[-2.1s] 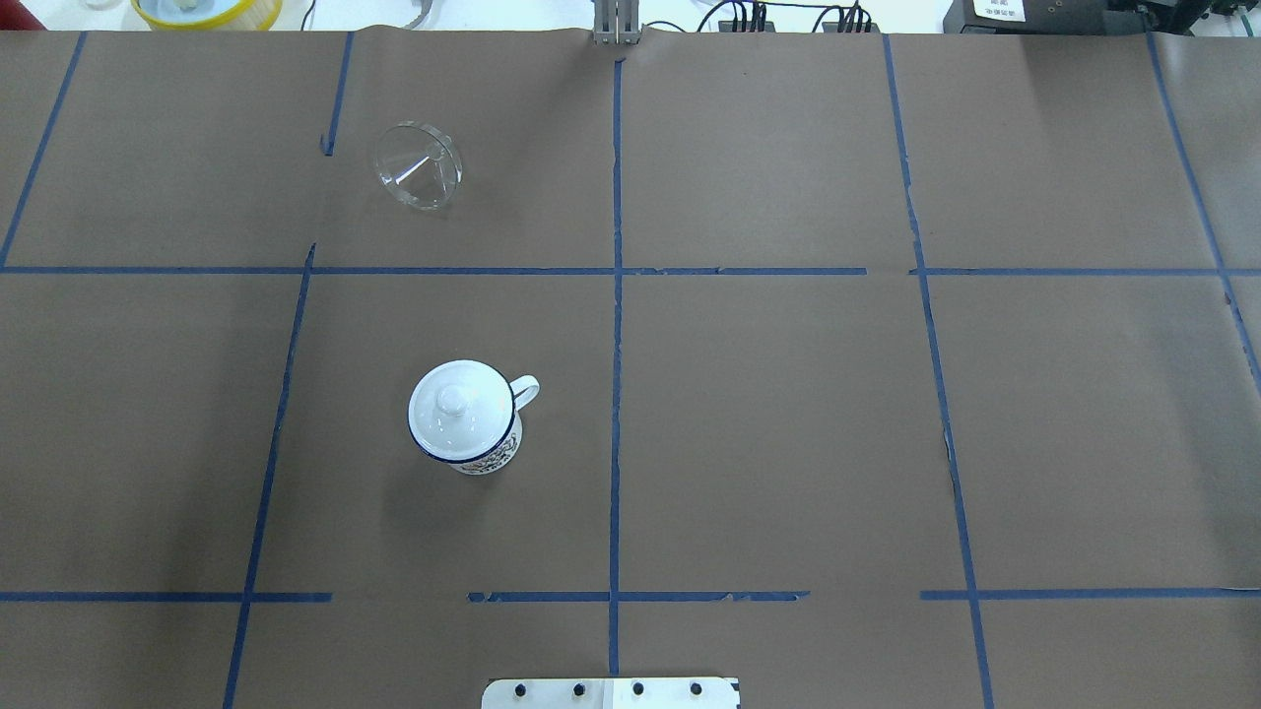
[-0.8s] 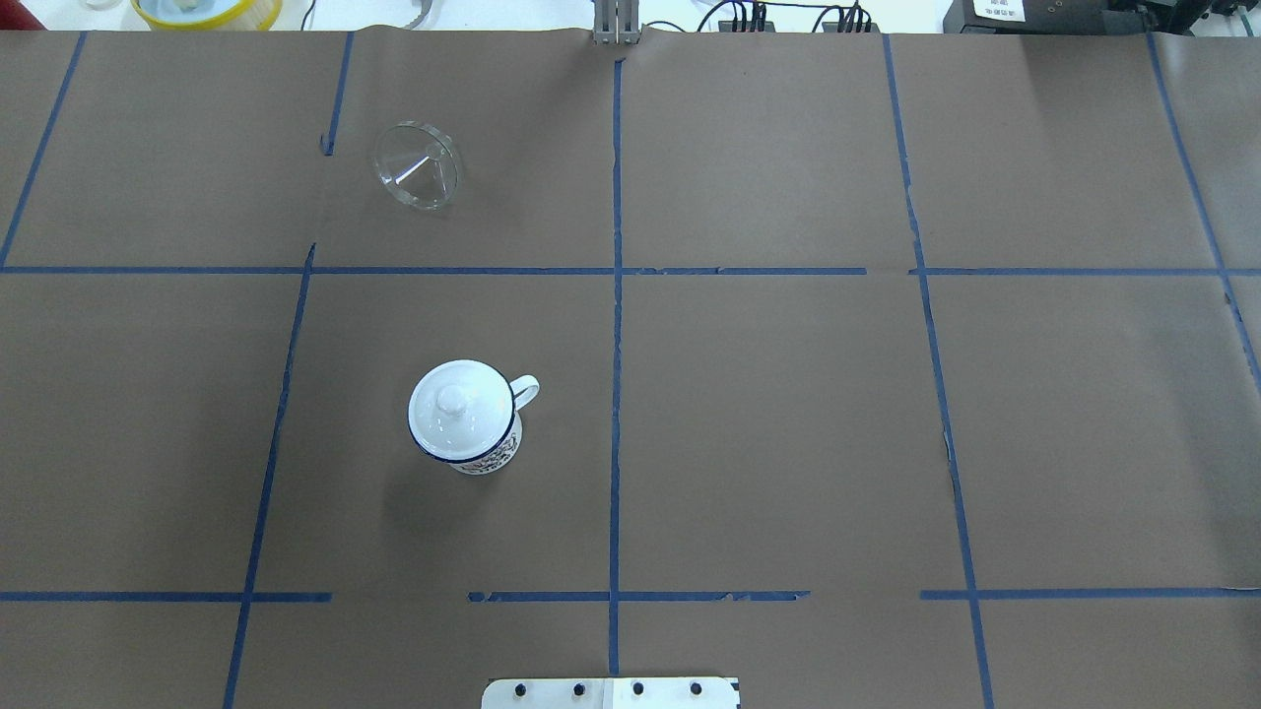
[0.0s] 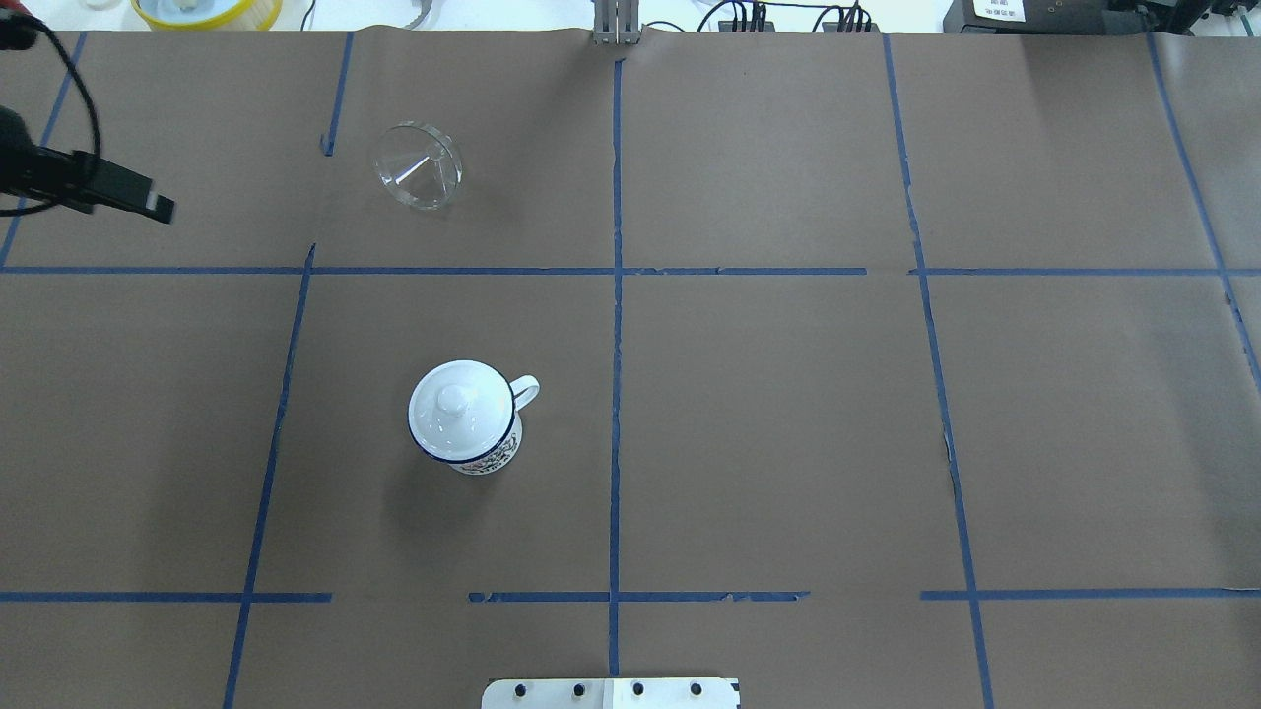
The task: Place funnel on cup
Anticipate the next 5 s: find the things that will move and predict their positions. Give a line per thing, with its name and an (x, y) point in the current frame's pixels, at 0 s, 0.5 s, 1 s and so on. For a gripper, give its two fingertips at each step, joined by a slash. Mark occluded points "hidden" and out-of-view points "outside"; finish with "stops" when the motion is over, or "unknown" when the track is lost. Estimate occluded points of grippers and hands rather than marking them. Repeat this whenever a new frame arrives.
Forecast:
white cup lid: (459, 410) (459, 410) (459, 410) (459, 410) (459, 410) (459, 410) (460, 410) (422, 401) (375, 389) (329, 378) (330, 390)
robot's left gripper: (90, 201)/(163, 212) (345, 311)/(431, 304) (427, 377)/(513, 364) (426, 394)/(510, 382) (429, 399)/(504, 389) (435, 403)/(484, 396) (439, 402)/(473, 398) (387, 359)/(422, 357) (264, 360)/(300, 365) (304, 366)/(333, 372) (306, 400)/(333, 407)

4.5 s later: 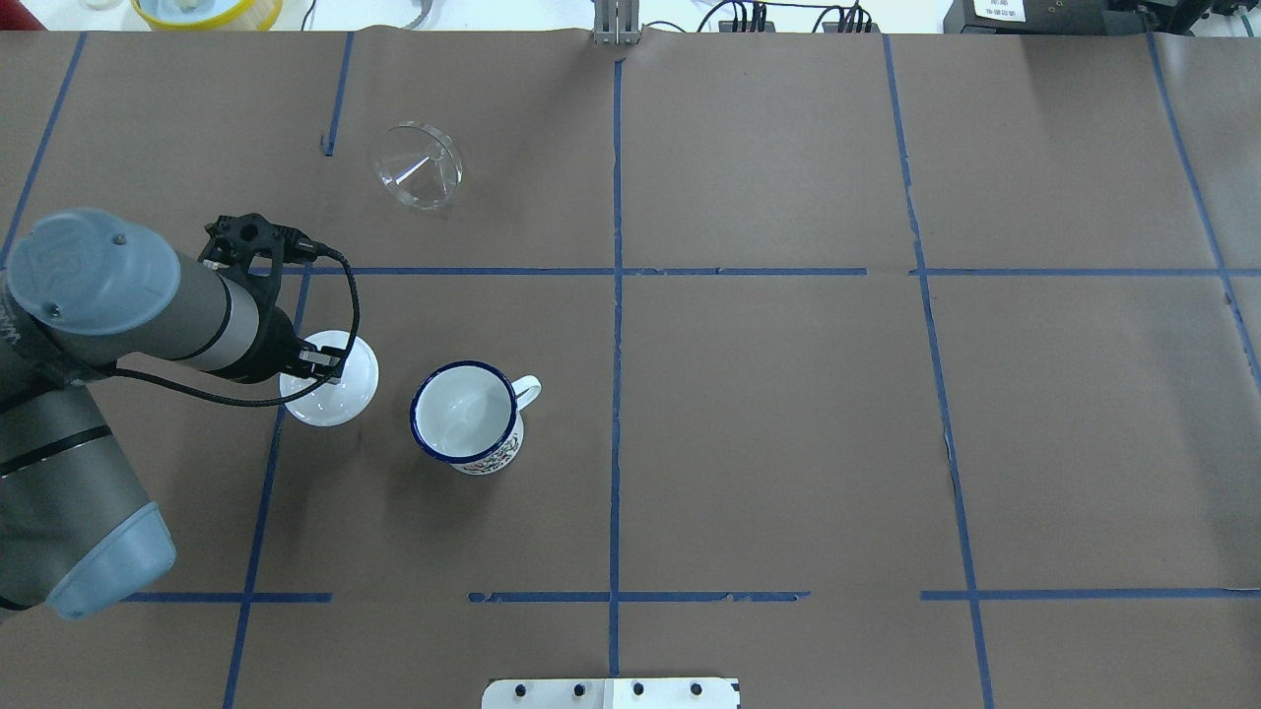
white cup lid: (329, 378) (330, 390) (330, 402) (331, 414) stops
clear glass funnel: (418, 165) (418, 165) (418, 165) (418, 165) (418, 165) (418, 165) (418, 165) (419, 166) (421, 165) (424, 136) (458, 111)
robot's left gripper: (304, 366)/(333, 372) (306, 400)/(333, 407) (303, 400)/(342, 409) (317, 328)/(393, 314) (403, 243)/(445, 184) (433, 221)/(450, 157) (407, 179)/(414, 112) (415, 153)/(421, 87) (420, 134)/(424, 100) (418, 96)/(418, 94) (453, 57)/(453, 54)

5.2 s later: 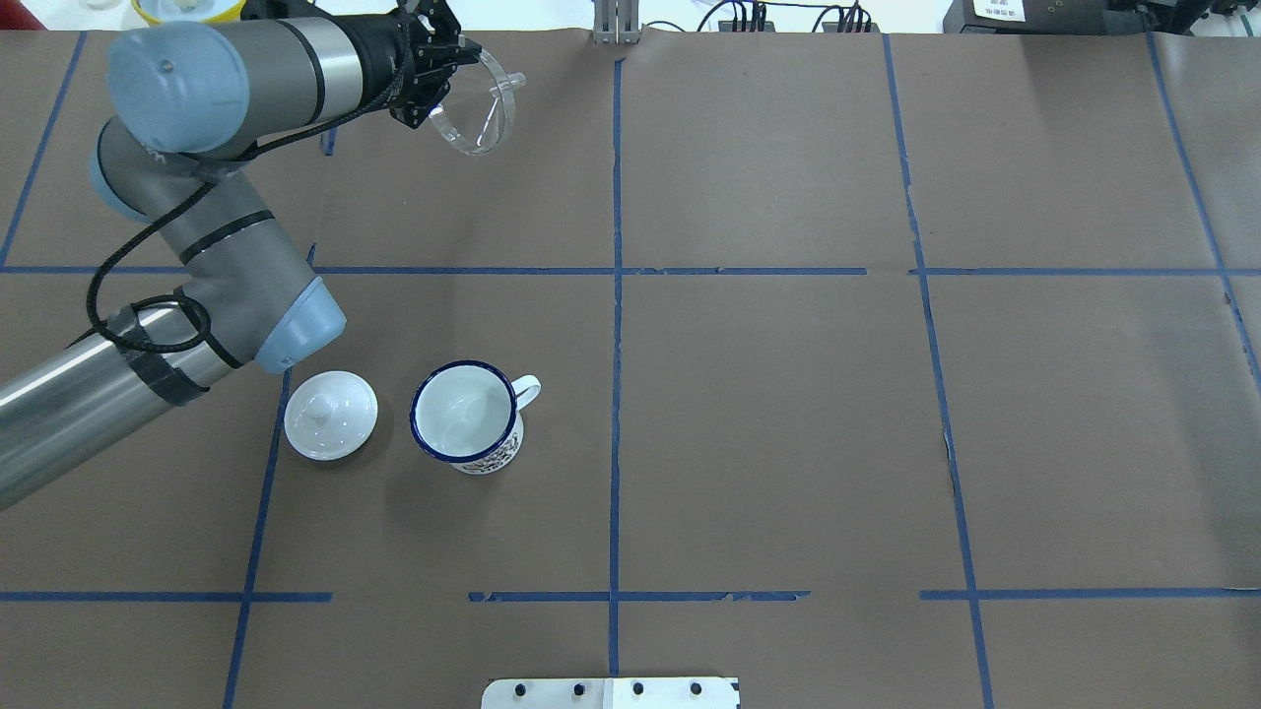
clear glass funnel: (475, 102) (444, 178) (414, 255) (424, 320) (452, 368) (457, 394) (460, 406) stops
robot's left gripper: (473, 53)/(474, 49) (474, 80)/(475, 77) (462, 193)/(466, 190) (467, 288)/(470, 286) (498, 347)/(501, 346) (501, 370)/(504, 369) (502, 389)/(505, 388) (502, 390)/(508, 388) (478, 389)/(528, 379) (325, 299)/(421, 300) (15, 160)/(113, 194)

